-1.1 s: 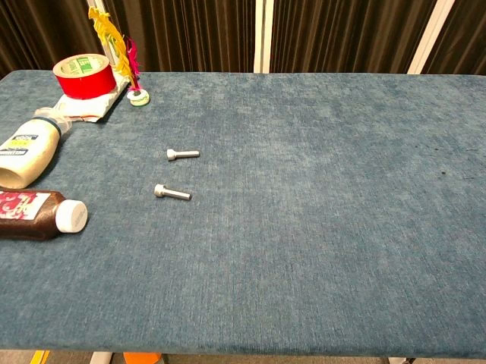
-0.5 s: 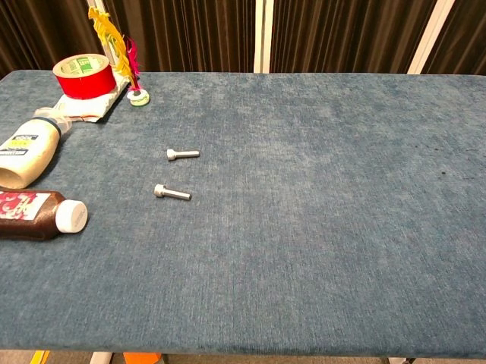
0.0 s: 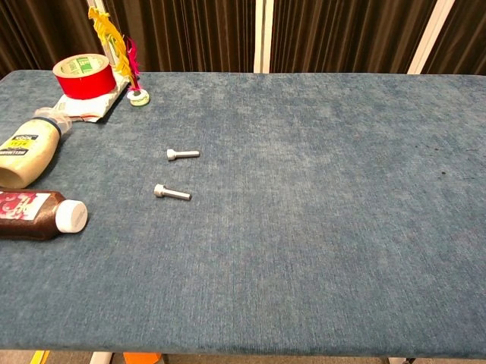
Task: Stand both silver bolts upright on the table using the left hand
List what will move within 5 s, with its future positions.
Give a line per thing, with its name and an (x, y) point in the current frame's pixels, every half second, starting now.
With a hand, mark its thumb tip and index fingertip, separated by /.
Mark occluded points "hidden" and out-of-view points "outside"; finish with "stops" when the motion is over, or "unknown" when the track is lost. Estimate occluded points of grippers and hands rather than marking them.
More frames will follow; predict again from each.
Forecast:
silver bolt: (182, 155) (182, 155) (182, 155) (182, 156) (183, 156) (185, 155) (197, 143) (194, 141) (188, 140) stops
white robot hand with black fingers: outside (149, 118)/(172, 86) (181, 149)/(192, 133) (193, 161)/(199, 151) (196, 163)/(200, 154) (197, 160)/(199, 152) (204, 140)/(204, 134) (197, 135)/(198, 130) (186, 131)/(189, 124) (167, 126)/(179, 106) (141, 160)/(153, 142)

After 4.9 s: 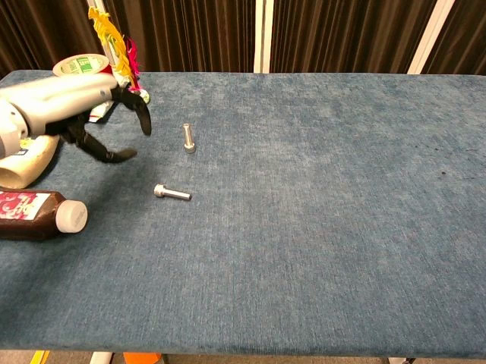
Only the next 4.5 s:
silver bolt: (172, 193) (172, 193) (172, 193) (172, 193) (169, 196) (169, 194) (169, 190) (164, 182) stops
white robot hand with black fingers: (135, 152)/(147, 134) (164, 188)/(175, 171) (177, 199)/(188, 184) (178, 206)/(186, 193) (178, 209)/(182, 198) (182, 206)/(185, 197) (178, 195)/(179, 187) (163, 177)/(163, 170) (158, 174)/(160, 167) (121, 148)/(132, 126)

